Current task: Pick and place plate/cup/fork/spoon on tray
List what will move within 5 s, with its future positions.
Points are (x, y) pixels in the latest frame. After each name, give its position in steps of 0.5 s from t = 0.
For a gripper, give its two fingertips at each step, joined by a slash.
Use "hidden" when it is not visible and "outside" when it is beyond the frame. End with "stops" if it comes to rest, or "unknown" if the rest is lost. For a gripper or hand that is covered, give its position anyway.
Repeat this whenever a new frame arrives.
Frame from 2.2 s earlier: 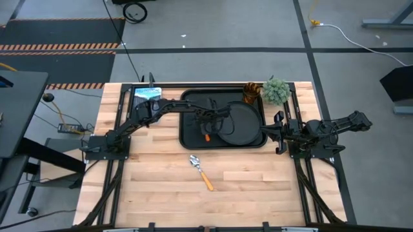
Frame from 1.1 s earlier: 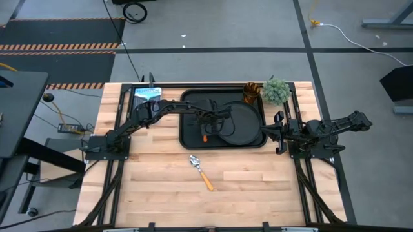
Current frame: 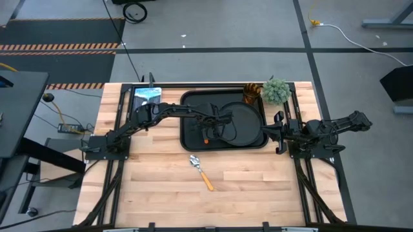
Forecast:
spoon with yellow handle: (201, 172) (201, 172) (201, 172) (201, 172) (201, 172) (200, 171) (200, 172) (201, 174) (202, 173) (201, 161) (199, 138)
left gripper: (203, 131)/(207, 131) (200, 129)/(210, 129) (199, 144)/(209, 144) (199, 162)/(208, 163) (196, 174)/(206, 172) (197, 175)/(205, 173) (198, 174)/(203, 174) (199, 174)/(203, 175) (200, 173)/(204, 174) (199, 161)/(203, 162) (197, 138)/(201, 139)

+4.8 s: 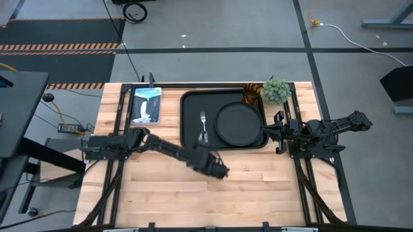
spoon with yellow handle: (200, 150) (198, 125) (195, 119) (196, 122) (196, 123) (196, 126) stops
left gripper: (198, 150)/(202, 151) (196, 125)/(200, 126) (193, 120)/(197, 121) (194, 122)/(198, 123) (194, 124)/(197, 124) (194, 126)/(197, 126) (193, 127)/(199, 127) (192, 125)/(200, 125) (192, 133)/(200, 135) (192, 144)/(199, 148) (193, 155)/(198, 160)

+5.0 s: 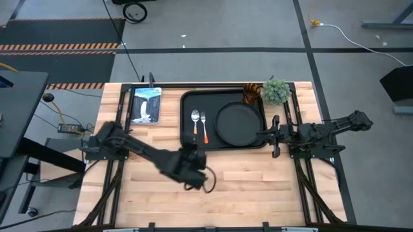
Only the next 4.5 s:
left gripper: (193, 155)/(198, 160) (195, 165)/(198, 172) (194, 167)/(194, 175) (174, 182)/(172, 190) (150, 196)/(144, 201) (134, 194)/(127, 197) (132, 183)/(126, 186) (139, 178)/(133, 181) (147, 169)/(143, 173) (151, 164)/(148, 169)

